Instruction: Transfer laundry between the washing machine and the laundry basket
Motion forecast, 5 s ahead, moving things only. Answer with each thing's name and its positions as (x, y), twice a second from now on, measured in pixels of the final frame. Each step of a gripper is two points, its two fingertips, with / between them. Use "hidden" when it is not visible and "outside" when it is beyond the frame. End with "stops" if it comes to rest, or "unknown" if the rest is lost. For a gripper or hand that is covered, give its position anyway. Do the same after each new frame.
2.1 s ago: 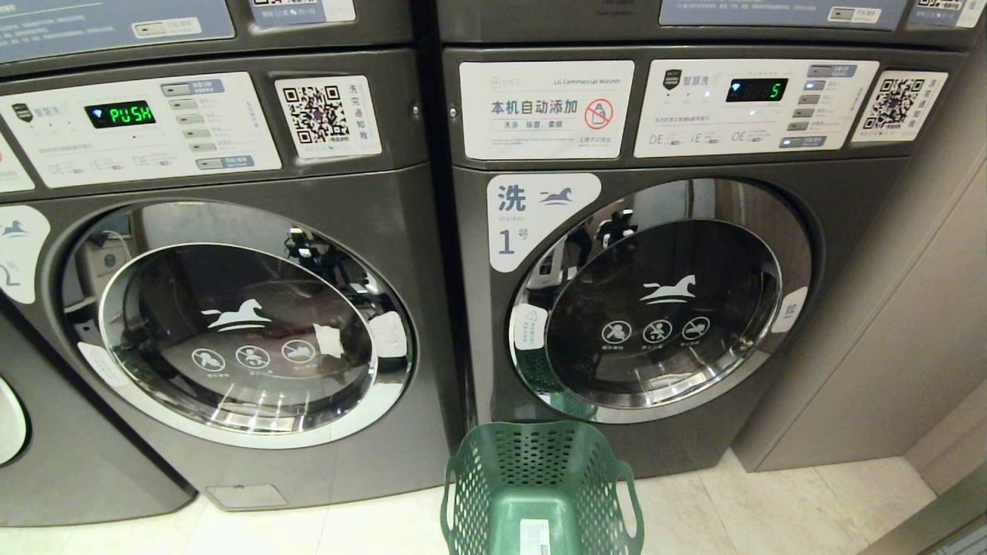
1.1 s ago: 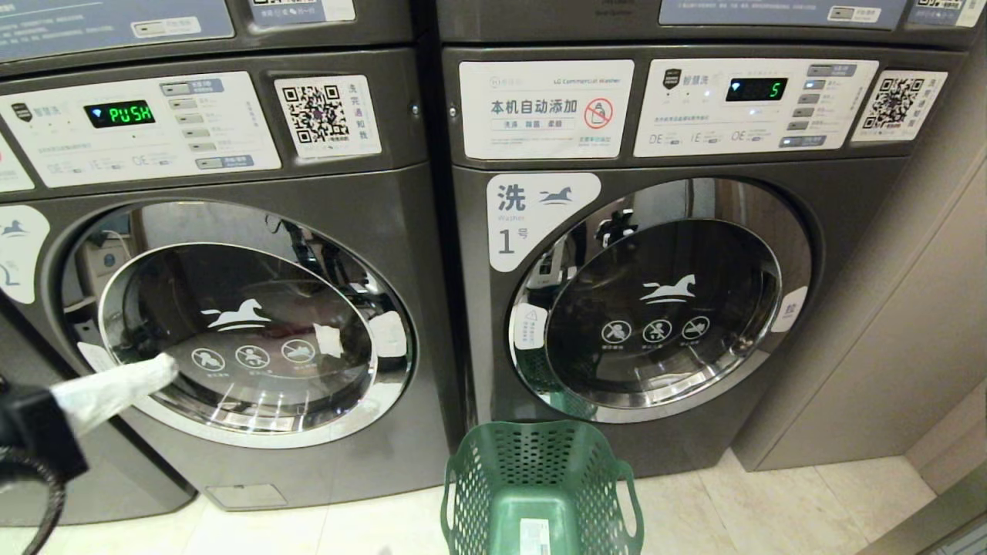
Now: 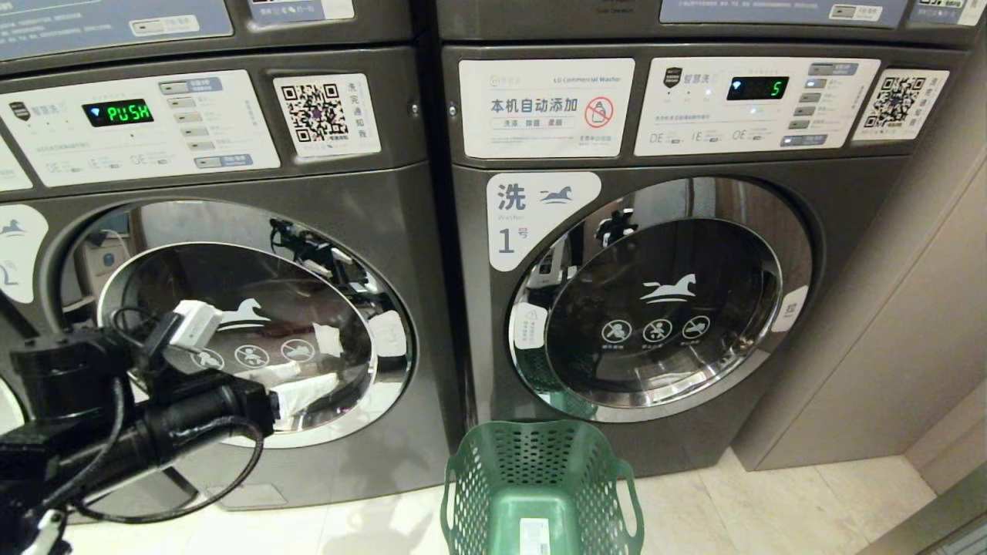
robot's left gripper: (294, 371)/(334, 382) (312, 365)/(354, 383) (326, 359)/(364, 375) (338, 350)/(374, 366) (348, 343)/(381, 360) (355, 337)/(386, 355) (361, 332)/(390, 348) (362, 336)/(390, 352) (371, 336)/(399, 352) (379, 336)/(404, 354) (384, 333)/(406, 350)

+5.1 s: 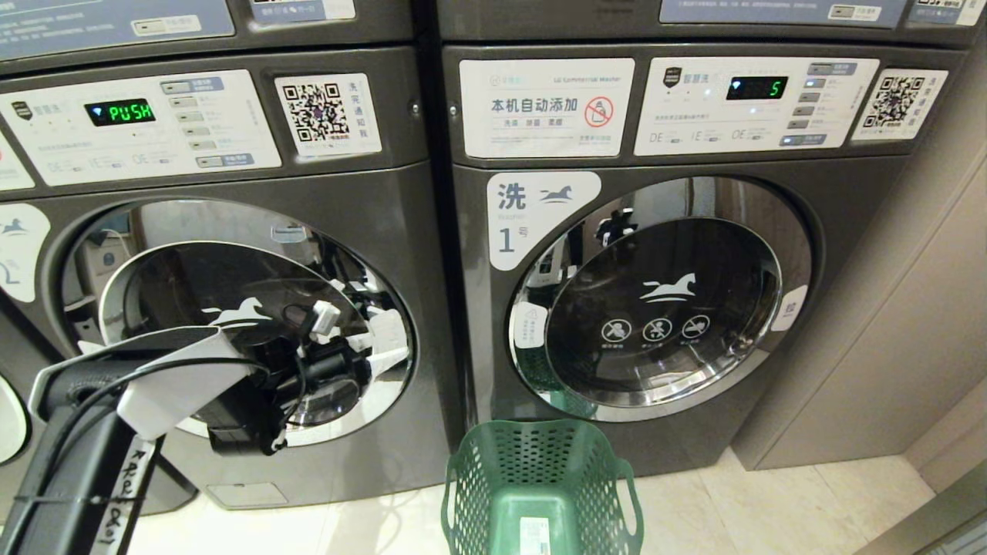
round glass washer door: (239, 322) (239, 322) (237, 323) (236, 324) (234, 326) (232, 329) (229, 333) (221, 347) (204, 374) (172, 406) (111, 449)
robot's left gripper: (385, 333)/(407, 350) (389, 337)/(409, 354) (400, 349)/(419, 369) (411, 361)/(425, 384) (415, 371)/(426, 396) (413, 372)/(426, 397) (359, 369)/(373, 388) (308, 366)/(325, 383) (162, 291)/(192, 312) outside outside

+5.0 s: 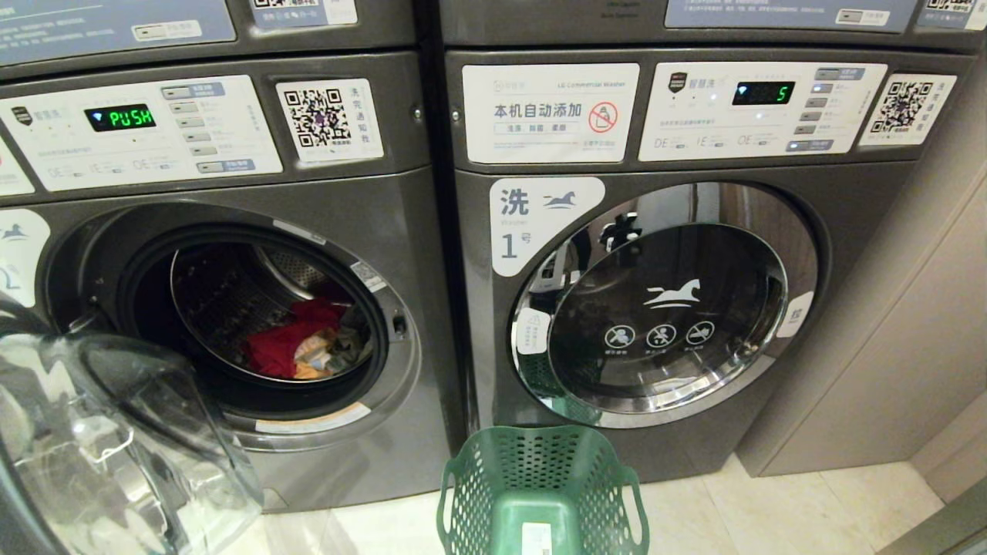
round glass washer door: (111, 449) (76, 460) (68, 461) (67, 461) (47, 462) (26, 460) (20, 453) stops
robot's left gripper: outside (134, 309)/(137, 310) outside outside outside outside outside outside (100, 474)/(104, 474) outside outside

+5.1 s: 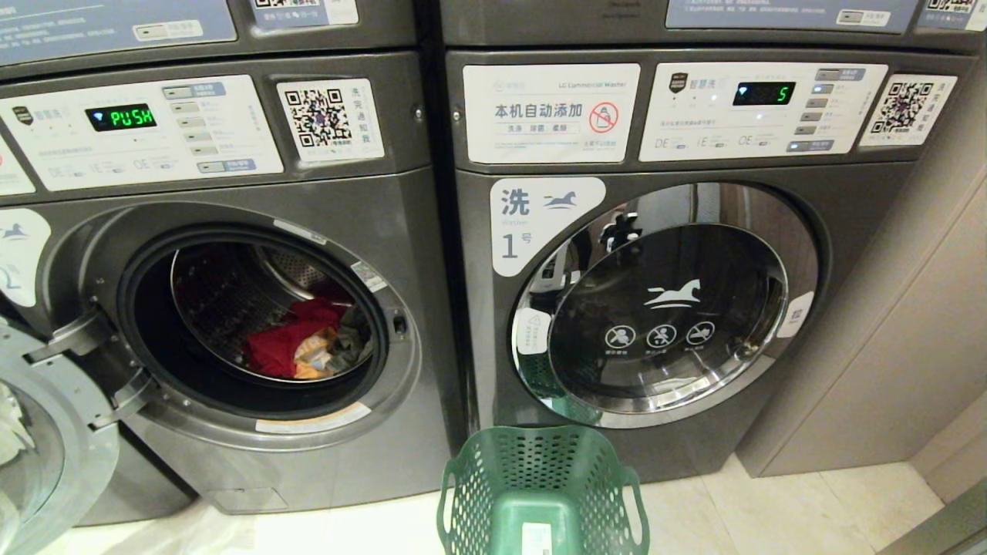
round glass washer door: (18, 450) (18, 450) (31, 447) (57, 441) (71, 439) (82, 438) (105, 424) (197, 373) (317, 328) (321, 345) (309, 364)
red garment: (290, 339) (288, 341) (313, 341) (348, 341) (369, 341) (386, 341) (411, 337) (505, 326) (590, 329) (607, 342) (612, 353)
yellow and white garment: (316, 356) (315, 358) (341, 359) (378, 359) (398, 361) (415, 362) (440, 360) (532, 354) (616, 364) (635, 382) (642, 396)

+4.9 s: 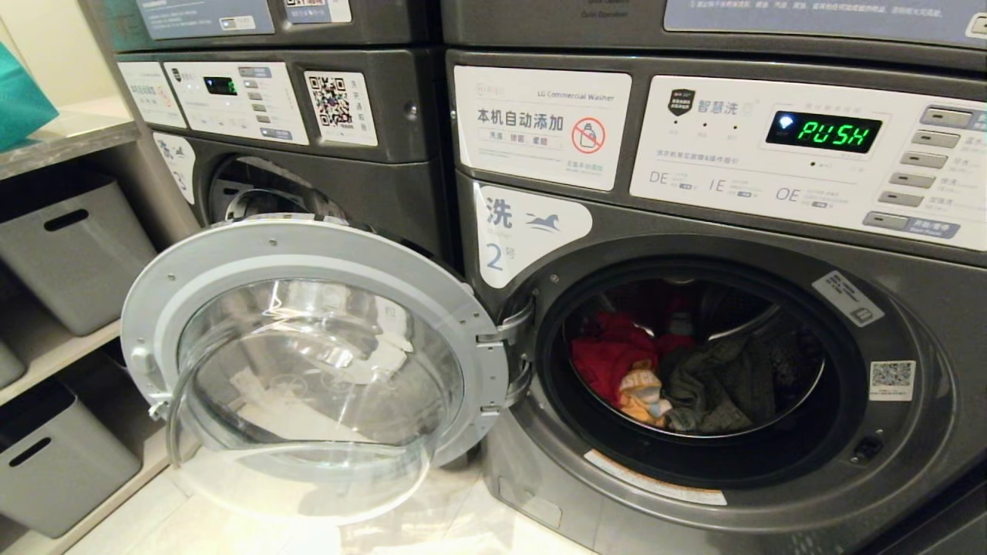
round glass washer door: (310, 364) (306, 364) (285, 348) (265, 337) (272, 335) (317, 337) (359, 341) stops
red garment: (611, 353) (614, 352) (619, 330) (623, 315) (629, 316) (657, 319) (683, 321) stops
yellow and white garment: (642, 396) (643, 395) (650, 378) (657, 366) (663, 365) (690, 363) (716, 362) stops
robot's right gripper: outside outside outside outside outside outside outside (926, 515)/(929, 513) (824, 471)/(827, 470) (760, 422)/(774, 419) (722, 393)/(768, 388)

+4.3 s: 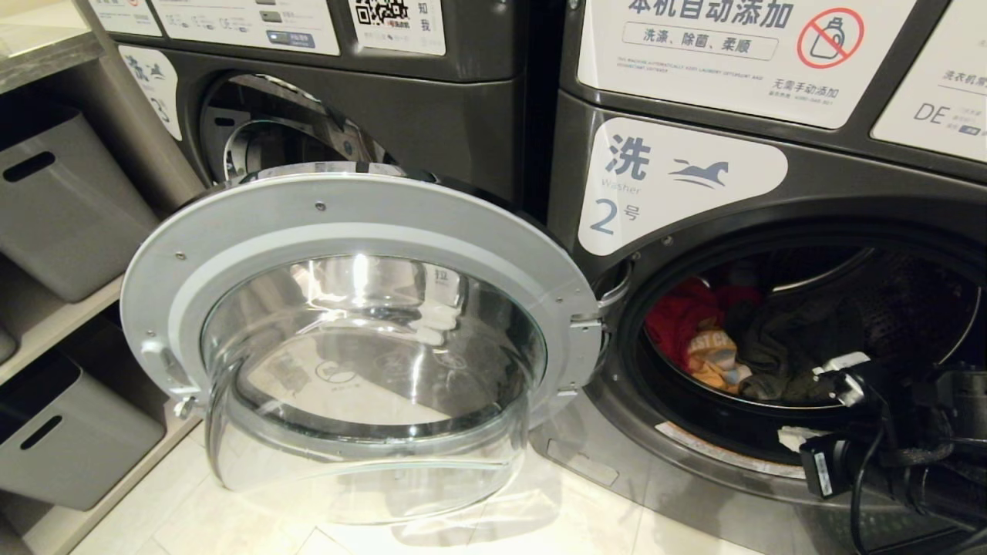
robot's right gripper: (783, 431)/(785, 430) (739, 408)/(775, 403) (710, 364)/(763, 364) (698, 349)/(754, 357) (686, 340)/(738, 355) (681, 328)/(729, 348) (678, 338)/(725, 359) (690, 341)/(713, 352) (701, 343)/(704, 344) (709, 334)/(713, 336) (723, 331)/(726, 333)

